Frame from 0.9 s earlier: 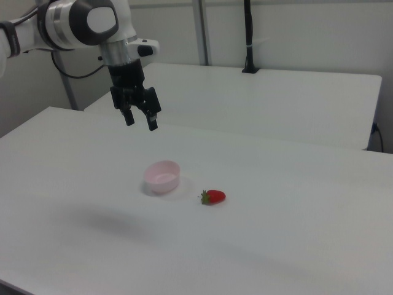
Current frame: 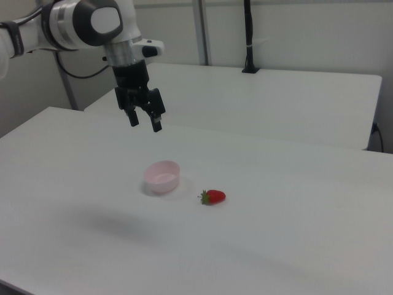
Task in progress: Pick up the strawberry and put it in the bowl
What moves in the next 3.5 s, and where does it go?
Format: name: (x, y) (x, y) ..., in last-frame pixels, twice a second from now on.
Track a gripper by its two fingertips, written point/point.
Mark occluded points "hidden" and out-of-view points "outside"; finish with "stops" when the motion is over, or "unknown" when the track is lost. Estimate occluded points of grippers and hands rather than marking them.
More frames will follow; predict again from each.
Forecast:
red strawberry: (213, 197) (213, 197) (213, 196) (212, 195) (205, 188) (185, 168) (170, 167) (160, 177)
robot gripper: (134, 125)/(158, 130) (169, 145)/(188, 156) (194, 163)/(209, 177) (201, 177)/(211, 189) (200, 181)/(206, 192) (179, 163)/(186, 173) (154, 144)/(166, 154) (127, 127)/(145, 136)

